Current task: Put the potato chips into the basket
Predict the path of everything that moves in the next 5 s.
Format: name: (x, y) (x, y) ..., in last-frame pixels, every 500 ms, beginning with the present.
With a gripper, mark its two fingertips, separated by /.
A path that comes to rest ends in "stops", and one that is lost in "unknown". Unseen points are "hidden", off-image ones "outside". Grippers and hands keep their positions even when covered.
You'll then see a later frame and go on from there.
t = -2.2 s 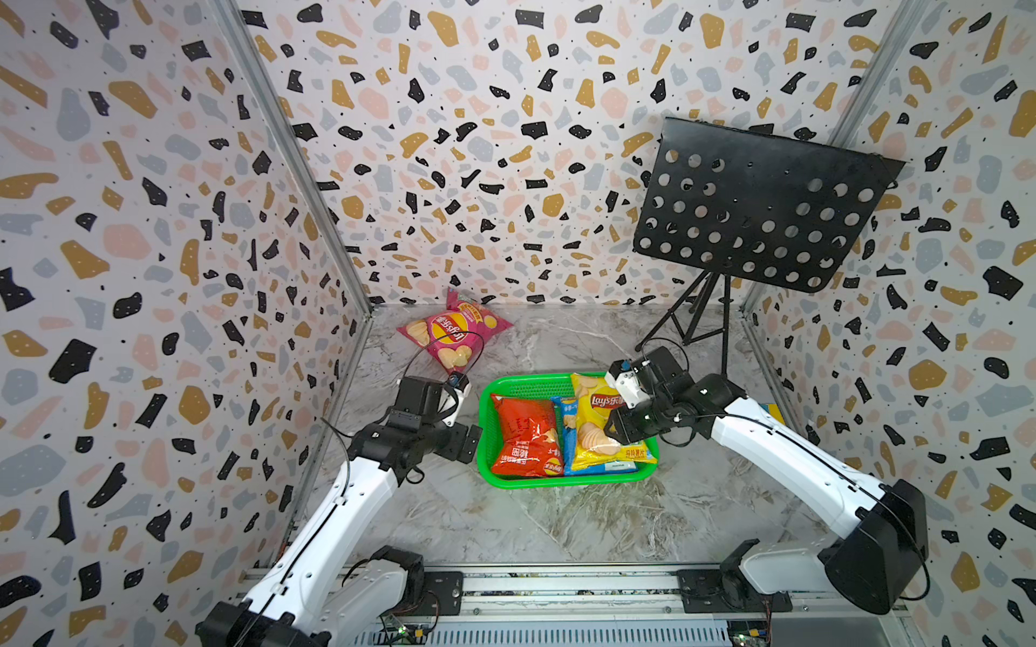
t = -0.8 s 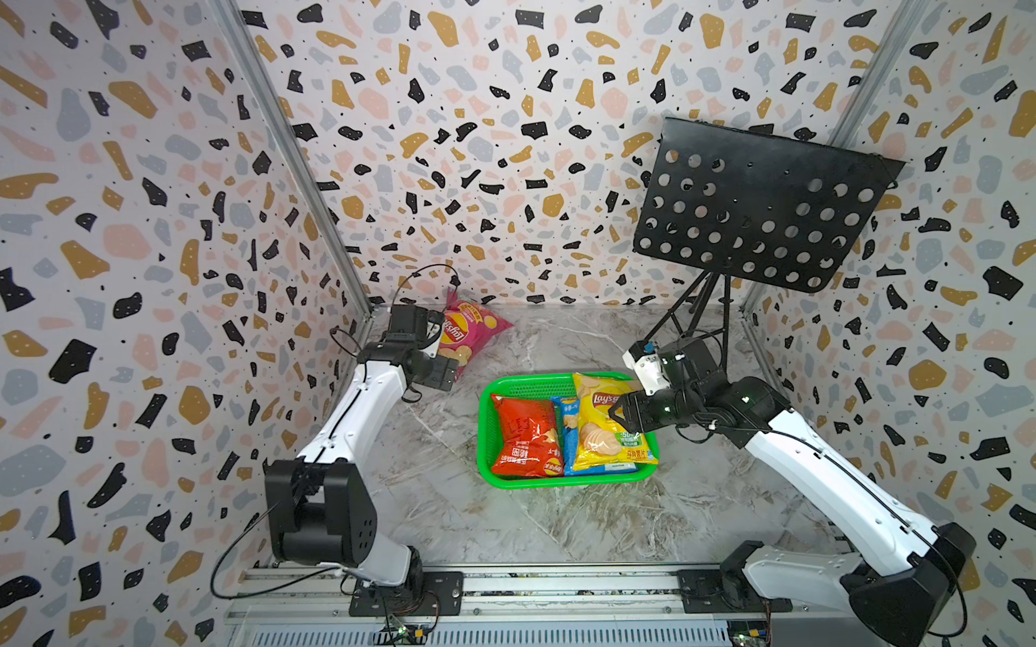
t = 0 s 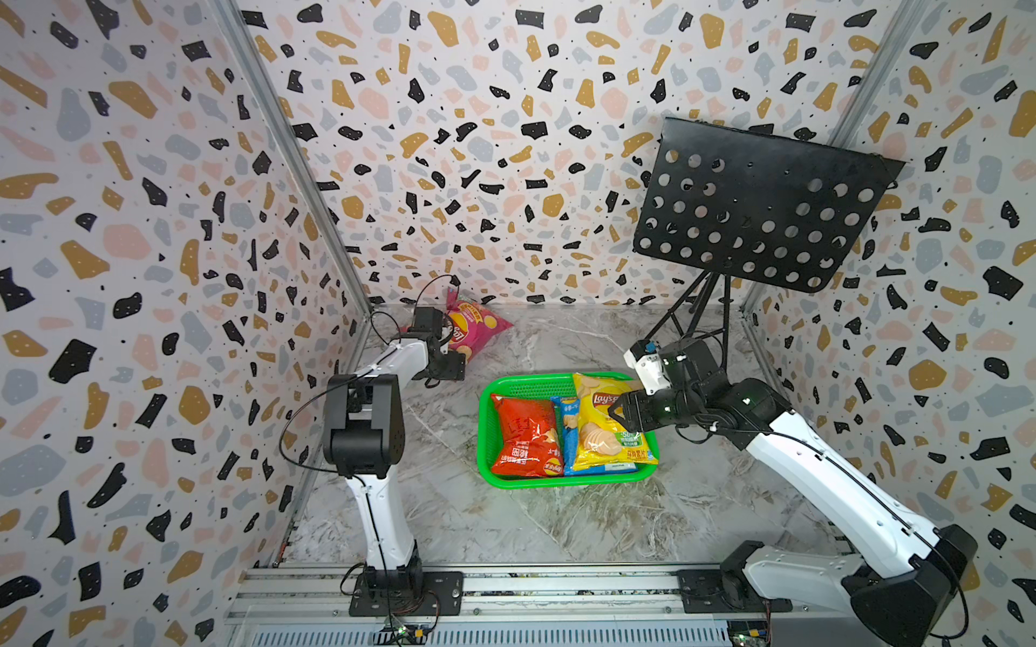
pink Lay's chip bag: (458, 332) (456, 330) (454, 329) (444, 356) (465, 362) (479, 391) (497, 404) (515, 409) (527, 415) (533, 422) (536, 424)
left gripper: (461, 378)/(465, 354) (456, 374)/(458, 350) (446, 365)/(451, 342) (427, 340)/(432, 329) (427, 341)/(434, 332) (448, 364)/(455, 353) (461, 374)/(468, 361) (476, 379)/(483, 365) (488, 384)/(493, 369) (489, 388)/(497, 368) (490, 394)/(505, 365)
right gripper: (615, 424)/(610, 408) (617, 424)/(612, 406) (620, 424)/(615, 406) (611, 420)/(601, 404) (580, 416)/(573, 400) (529, 427)/(521, 409) (568, 429)/(562, 404) (600, 427)/(591, 399) (611, 435)/(602, 405) stops

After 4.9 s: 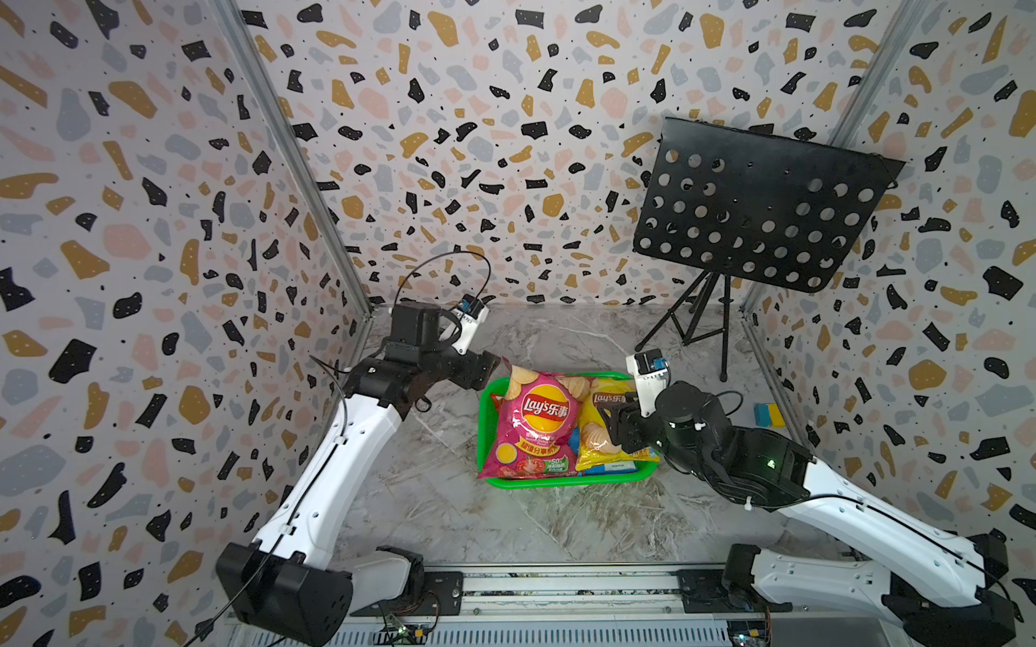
left gripper: (482, 388)/(497, 357) (521, 416)/(537, 396) (524, 419)/(542, 401) (514, 422)/(534, 403) (529, 419)/(548, 400) (529, 417)/(547, 397) (504, 413)/(521, 387) (465, 419)/(477, 386) (450, 450)/(455, 417) (455, 440)/(458, 409) (460, 446)/(461, 416)
right gripper: (609, 437)/(601, 406) (618, 425)/(610, 403) (617, 437)/(610, 416) (612, 435)/(606, 417) (619, 427)/(612, 409) (623, 424)/(619, 404) (646, 415)/(644, 385) (678, 415)/(679, 383) (686, 430)/(691, 399) (685, 442)/(685, 409) (686, 445)/(685, 409)

